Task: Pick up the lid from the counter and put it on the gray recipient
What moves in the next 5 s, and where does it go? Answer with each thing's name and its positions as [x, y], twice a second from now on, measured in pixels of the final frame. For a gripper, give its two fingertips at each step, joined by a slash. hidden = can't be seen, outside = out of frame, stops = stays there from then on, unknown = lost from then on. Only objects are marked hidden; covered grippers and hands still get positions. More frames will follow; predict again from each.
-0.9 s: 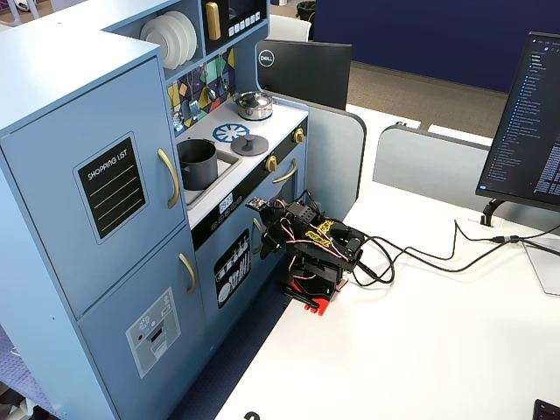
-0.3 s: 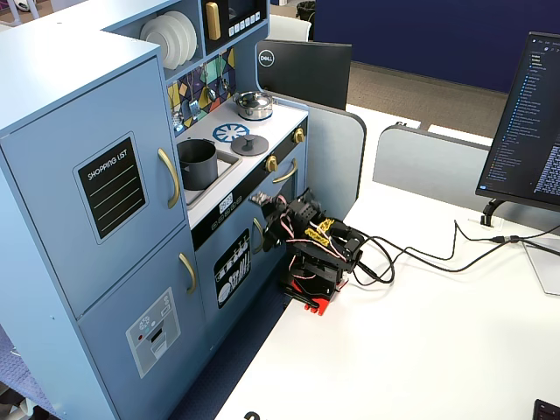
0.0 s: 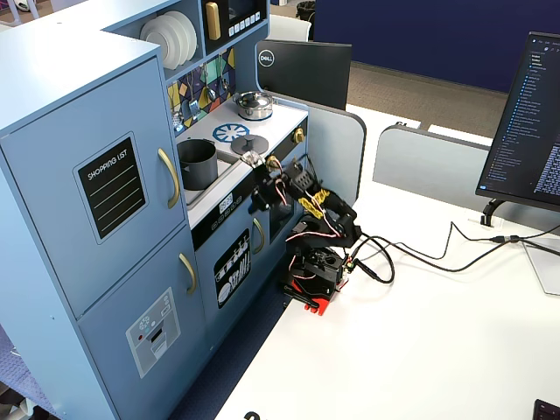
gray pot lid: [249, 145] [249, 145] [249, 145] [249, 145] [249, 145] [249, 145] [250, 145] [241, 139] [219, 124] [204, 134] [200, 141]
black robot gripper: [249, 213]/[248, 209] [247, 161]/[249, 157] [242, 127]/[262, 122] [240, 136]/[262, 130] [238, 142]/[260, 136] [237, 143]/[254, 137] [242, 143]/[251, 139] [235, 134]/[242, 131] [214, 120]/[221, 117] [199, 129]/[205, 125] [194, 137]/[199, 133]

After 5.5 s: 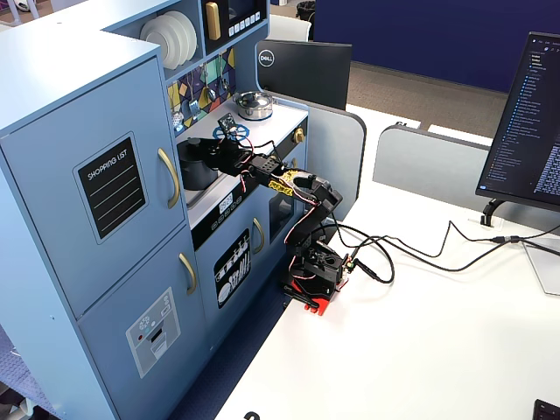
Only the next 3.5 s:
black robot gripper: [189, 145]/[193, 141] [186, 147]/[193, 140] [189, 153]/[203, 138] [227, 192]/[237, 178] [253, 232]/[257, 222] [259, 258]/[257, 253] stops

